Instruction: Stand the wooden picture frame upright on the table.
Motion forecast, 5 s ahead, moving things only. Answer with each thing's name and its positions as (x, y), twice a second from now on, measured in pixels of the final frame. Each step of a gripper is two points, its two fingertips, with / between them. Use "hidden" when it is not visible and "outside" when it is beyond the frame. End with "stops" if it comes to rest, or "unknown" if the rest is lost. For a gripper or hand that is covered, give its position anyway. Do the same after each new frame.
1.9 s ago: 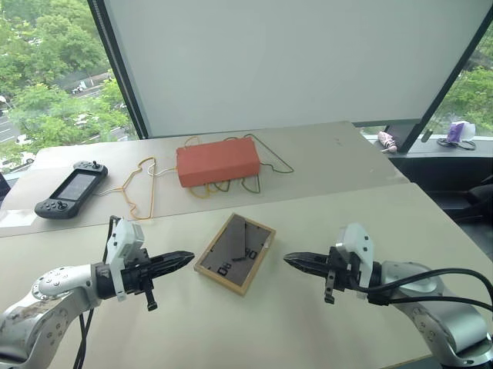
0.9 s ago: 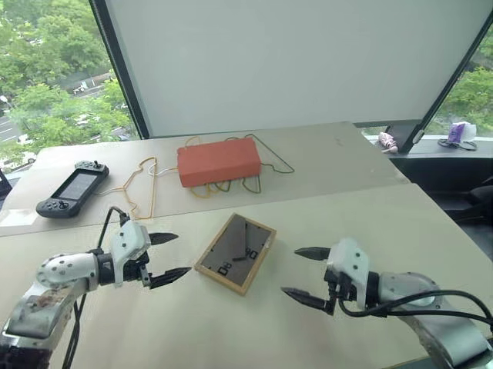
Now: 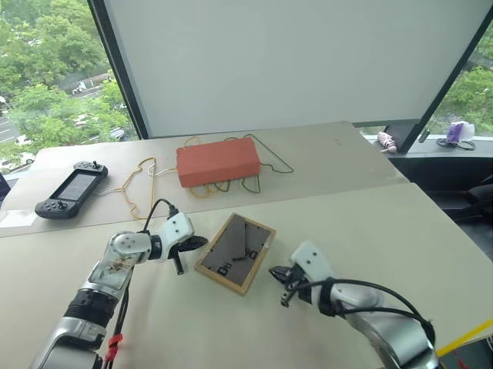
wooden picture frame: (235, 254) (230, 259) (223, 268) (228, 268) (221, 268) (215, 264) (215, 260) (217, 256) (230, 210) (234, 225) (230, 228)
left gripper: (207, 240)/(208, 242) (197, 275)/(198, 277) (185, 285)/(185, 288) (176, 270)/(174, 288) (197, 268)/(195, 295) (197, 258)/(193, 281) (201, 255)/(195, 276) (203, 259)/(199, 270) (215, 212)/(211, 231) (220, 225)/(215, 243) (215, 227)/(211, 244)
right gripper: (270, 269)/(269, 271) (260, 256)/(260, 258) (257, 263)/(256, 265) (273, 275)/(272, 278) (261, 276)/(260, 278) (245, 284)/(244, 287) (241, 283)/(241, 286) (243, 282)/(242, 284) (284, 245)/(279, 258) (267, 224)/(267, 258) (261, 221)/(261, 255)

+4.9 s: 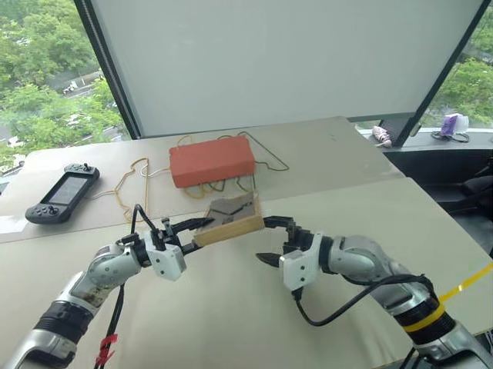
wooden picture frame: (230, 220) (233, 259) (234, 263) (236, 267) stops
left gripper: (214, 220)/(211, 237) (218, 257)/(212, 273) (220, 261)/(213, 275) (221, 265)/(213, 278) (220, 266)/(212, 279) (220, 265)/(213, 278) (223, 268)/(216, 281) (221, 265)/(214, 278) (221, 266)/(214, 279) (222, 271)/(216, 282) (223, 270)/(217, 281)
right gripper: (255, 221)/(256, 254) (286, 224)/(284, 256) (256, 237)/(254, 253) (231, 250)/(229, 253) (244, 242)/(242, 244) (226, 251)/(224, 254) (248, 238)/(246, 248) (255, 246)/(252, 274) (265, 234)/(261, 264) (259, 227)/(253, 238) (231, 248)/(229, 251)

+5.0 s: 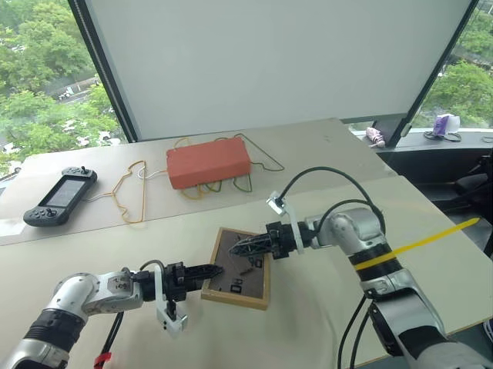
wooden picture frame: (238, 268) (237, 268) (238, 264) (238, 264) (236, 262) (234, 256) (236, 244) (243, 217) (249, 207) (248, 215) (248, 224)
left gripper: (223, 270)/(217, 281) (223, 270)/(217, 281) (224, 267)/(218, 278) (223, 266)/(217, 278) (221, 264)/(216, 276) (219, 257)/(215, 271) (217, 251)/(215, 266) (204, 246)/(211, 268) (196, 242)/(209, 269) (188, 238)/(205, 263) (181, 234)/(202, 258)
right gripper: (231, 248)/(229, 251) (235, 246)/(233, 249) (231, 244)/(227, 249) (267, 244)/(258, 255) (275, 244)/(267, 266) (251, 250)/(251, 278) (246, 249)/(247, 263) (257, 218)/(254, 224) (264, 199)/(260, 200) (286, 215)/(277, 221) (308, 231)/(294, 242)

